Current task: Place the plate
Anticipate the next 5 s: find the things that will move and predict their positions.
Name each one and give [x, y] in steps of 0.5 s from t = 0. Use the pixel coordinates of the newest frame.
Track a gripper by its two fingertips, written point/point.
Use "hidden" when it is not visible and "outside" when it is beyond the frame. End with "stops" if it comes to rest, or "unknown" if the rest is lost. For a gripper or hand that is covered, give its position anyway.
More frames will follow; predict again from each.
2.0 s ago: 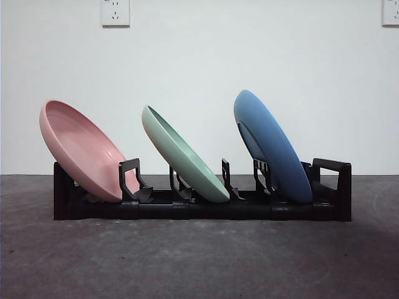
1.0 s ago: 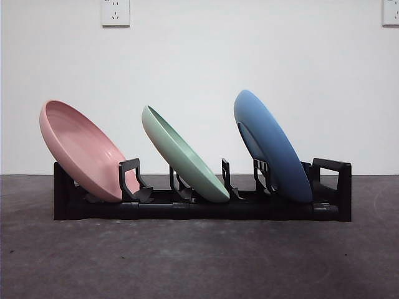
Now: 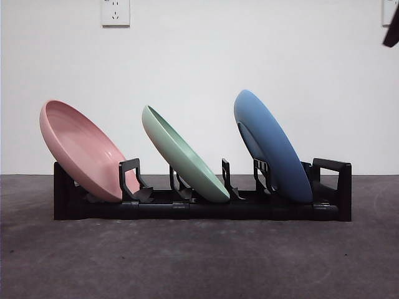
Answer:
blue plate: [273, 146] [273, 146] [272, 146] [269, 144] [275, 56] [299, 14] [296, 120] [211, 217] [191, 246] stops
right gripper: [387, 45]/[398, 62] [264, 47]/[291, 64] [233, 77]/[256, 86] [236, 98]/[245, 100] outside outside [279, 85]/[286, 81] [204, 245]/[213, 231] [180, 266]/[218, 235] [260, 38]/[290, 43] [313, 0]/[344, 20]

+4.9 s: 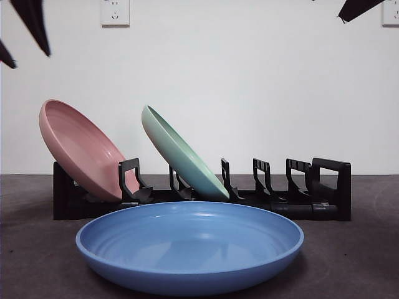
pink plate: [89, 151] [89, 151] [87, 149] [70, 119] [44, 87] [25, 60] [39, 97] [78, 169] [130, 205] [181, 232] [188, 234]
left gripper: [14, 67]/[49, 55] [40, 108]/[71, 102] [49, 108]/[56, 107] [29, 80]/[35, 78] [7, 57]/[14, 55] outside outside outside [28, 187]/[38, 179] [78, 214]/[90, 207] [65, 224]/[104, 203]
right gripper: [313, 0]/[343, 20] [314, 2]/[346, 20] [315, 2]/[347, 20] [325, 10]/[360, 27] [334, 16]/[369, 27] [342, 18]/[377, 26] [342, 18]/[377, 25] [343, 17]/[378, 24] [342, 13]/[377, 21] [342, 13]/[377, 21] [330, 13]/[366, 22]

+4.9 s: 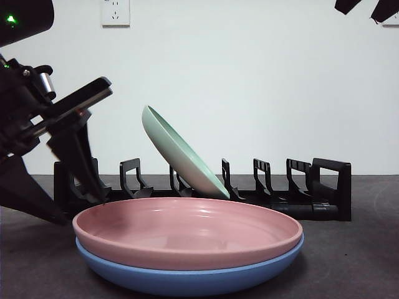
green plate: [185, 154] [185, 154] [185, 154] [185, 154] [185, 154] [181, 147] [172, 70] [215, 21] [237, 38] [193, 122] [178, 189]
right gripper: [342, 13]/[377, 21] [247, 8]/[285, 29] [163, 36]/[203, 59] [128, 96]/[162, 107] [136, 115]/[158, 118] [137, 112]/[148, 109] [134, 23]/[142, 22] outside outside [169, 147]/[174, 136] [161, 195]/[166, 182]

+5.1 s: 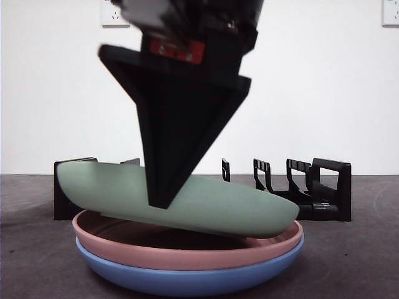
green plate: [178, 200] [184, 220] [190, 222] stops
right gripper: [158, 207]/[163, 194] [156, 190]/[176, 161] [240, 43]/[261, 46] [343, 33]/[358, 40] [385, 27]/[398, 37] [384, 27]/[398, 37] [383, 27]/[398, 37] [385, 27]/[398, 37] outside outside outside

